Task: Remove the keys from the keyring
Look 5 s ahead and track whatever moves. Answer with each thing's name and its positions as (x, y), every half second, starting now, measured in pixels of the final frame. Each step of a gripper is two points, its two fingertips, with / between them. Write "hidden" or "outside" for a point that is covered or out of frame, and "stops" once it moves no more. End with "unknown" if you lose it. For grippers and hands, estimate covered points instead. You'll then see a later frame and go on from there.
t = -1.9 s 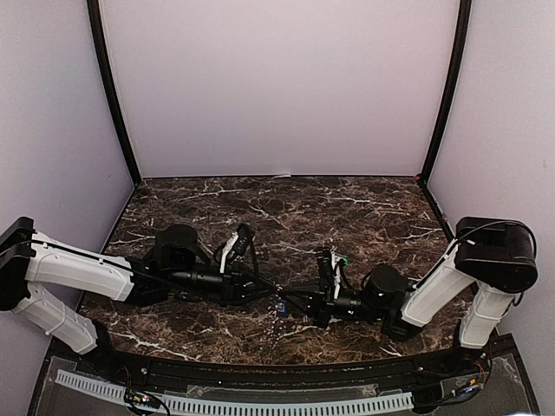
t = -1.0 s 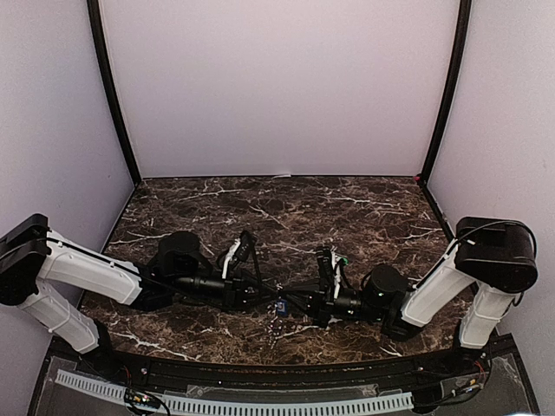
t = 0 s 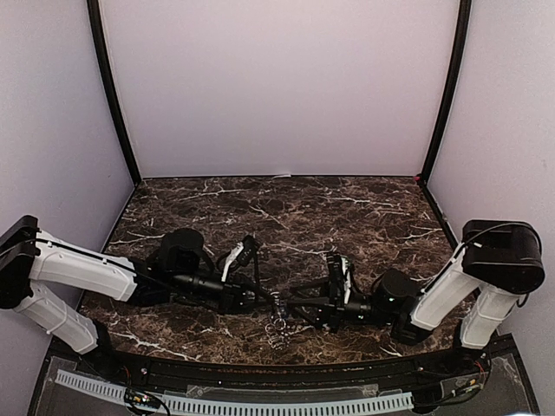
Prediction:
key with blue tag: (283, 311) (279, 312) (270, 318) (271, 321) (271, 321) (271, 321) (272, 321) (274, 319) (273, 316) stops
left gripper: (274, 299)/(273, 302) (271, 296)/(269, 300) (265, 302)/(262, 305) (265, 304)/(262, 307) (265, 305)/(262, 308) (265, 305)/(262, 308) (265, 306)/(263, 309) (267, 304)/(265, 307) (268, 298)/(266, 301) stops
right gripper: (289, 289)/(286, 303) (283, 289)/(283, 302) (276, 297)/(276, 302) (267, 299)/(268, 303) (265, 299)/(266, 303) (264, 299)/(265, 303) (265, 298)/(265, 302) (268, 296)/(269, 300) (273, 295)/(273, 299) stops

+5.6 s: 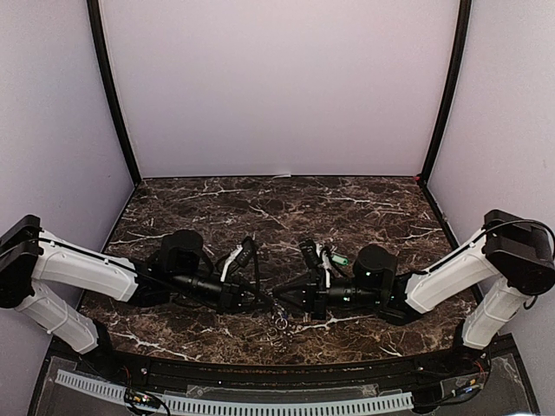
large metal keyring with small rings: (276, 322) (274, 322) (272, 322) (271, 322) (271, 322) (270, 323) (270, 324) (270, 323) (272, 322) (270, 319) (266, 317)
key with blue tag: (281, 315) (279, 316) (276, 318) (275, 318) (276, 318) (276, 314) (275, 309) (275, 304) (276, 297) (273, 291) (272, 289)
left gripper: (272, 302)/(271, 305) (271, 301)/(269, 305) (269, 301)/(267, 304) (268, 301)/(266, 304) (268, 301)/(266, 304) (268, 301)/(266, 304) (268, 301)/(266, 304) (267, 300)/(265, 303) (266, 298)/(264, 301) (265, 293)/(263, 297) (263, 289)/(262, 292)
right gripper: (273, 291)/(274, 296) (275, 298)/(275, 306) (278, 307)/(277, 318) (278, 312)/(277, 322) (277, 315)/(277, 321) (276, 312)/(276, 317) (275, 307)/(275, 311) (274, 302)/(274, 306) (274, 296)/(274, 300) (271, 289)/(271, 293) (269, 282)/(269, 286)

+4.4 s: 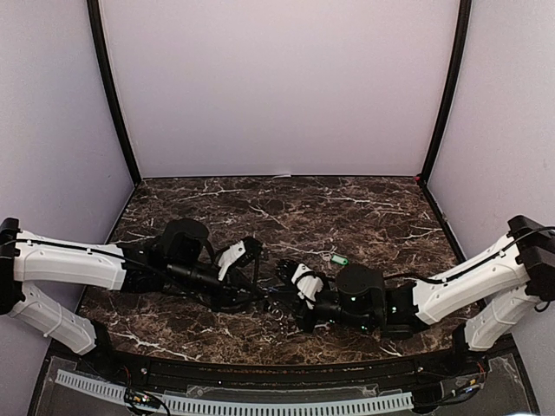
key with blue tag: (273, 291) (273, 289) (272, 288) (274, 286) (276, 286) (280, 288) (279, 291) (279, 293) (278, 296) (276, 297) (277, 305)
right gripper: (271, 290)/(271, 295) (270, 284)/(270, 288) (268, 279)/(268, 283) (269, 276)/(270, 280) (272, 277)/(273, 280) (276, 280)/(277, 284) (275, 284)/(276, 287) (273, 287)/(274, 291) (271, 288)/(272, 291) stops

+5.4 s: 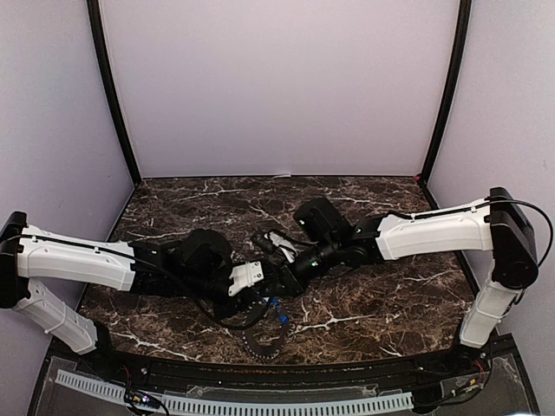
large metal keyring with small rings: (265, 330) (269, 319) (274, 308) (275, 308) (275, 313) (279, 315) (280, 313) (282, 311) (279, 304) (275, 304) (273, 303)
key with blue tag: (281, 315) (278, 300) (275, 285) (276, 285) (277, 289) (276, 296) (274, 296) (273, 297) (274, 288) (275, 284) (275, 281)
left gripper: (267, 300)/(265, 303) (268, 292)/(266, 295) (268, 283)/(267, 287) (267, 284)/(267, 288) (268, 288)/(267, 292) (269, 293)/(267, 296) (269, 290)/(268, 294) (270, 288)/(268, 291) (269, 283)/(268, 286) stops
right gripper: (269, 291)/(271, 295) (269, 282)/(271, 286) (270, 274)/(271, 277) (270, 275)/(270, 278) (270, 279)/(271, 283) (269, 285)/(269, 288) (267, 284)/(268, 287) (265, 282)/(267, 286) (267, 276)/(268, 280) (271, 273)/(272, 276) (271, 270)/(272, 274)

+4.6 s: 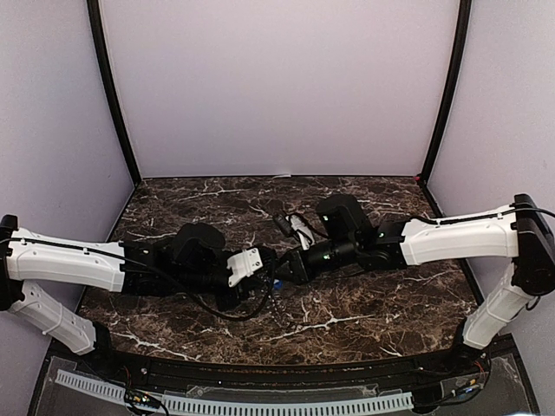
large metal keyring with small rings: (274, 304) (273, 302) (271, 298) (265, 291) (268, 289) (274, 288) (279, 288) (276, 292) (284, 288) (279, 285) (274, 282)
key with blue tag: (276, 283) (275, 281) (276, 278) (280, 273) (283, 272) stops
left gripper: (269, 280)/(268, 283) (267, 279)/(266, 282) (264, 275)/(263, 279) (256, 268)/(256, 272) (255, 254)/(254, 258) (265, 260)/(264, 266) (275, 267)/(273, 275) stops
right gripper: (272, 272)/(273, 276) (270, 270)/(271, 274) (270, 267)/(271, 271) (276, 261)/(276, 265) (278, 258)/(278, 263) stops

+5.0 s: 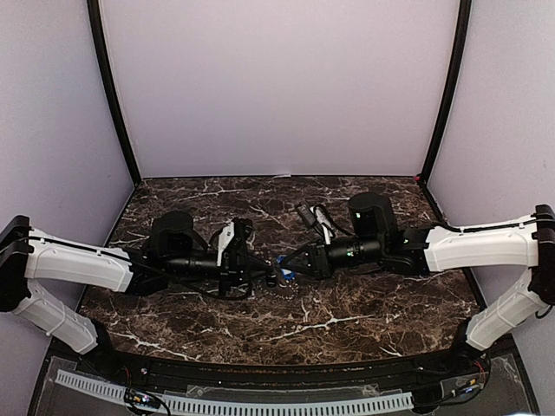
large metal keyring with small rings: (274, 283) (279, 282) (283, 281) (280, 280) (276, 285) (273, 289) (271, 292) (269, 293) (267, 293) (263, 292) (259, 290)
key with blue tag: (285, 271) (284, 269) (284, 266) (284, 268) (284, 275) (282, 281) (281, 285) (279, 286) (278, 287) (277, 282) (277, 277)
left gripper: (271, 268)/(271, 271) (273, 266)/(272, 269) (275, 264)/(274, 267) (274, 266)/(273, 269) (274, 273)/(273, 276) (273, 279)/(272, 282) (272, 282)/(271, 286) (270, 282)/(269, 286) (268, 281)/(267, 284) (264, 276)/(263, 280) (260, 270)/(259, 275)
right gripper: (280, 261)/(281, 265) (279, 258)/(280, 263) (278, 256)/(278, 260) (276, 258)/(278, 262) (275, 266)/(277, 269) (274, 272)/(276, 275) (273, 274)/(275, 277) (272, 275)/(273, 278) (271, 276)/(272, 279) (274, 270)/(277, 275) (277, 263)/(282, 271)

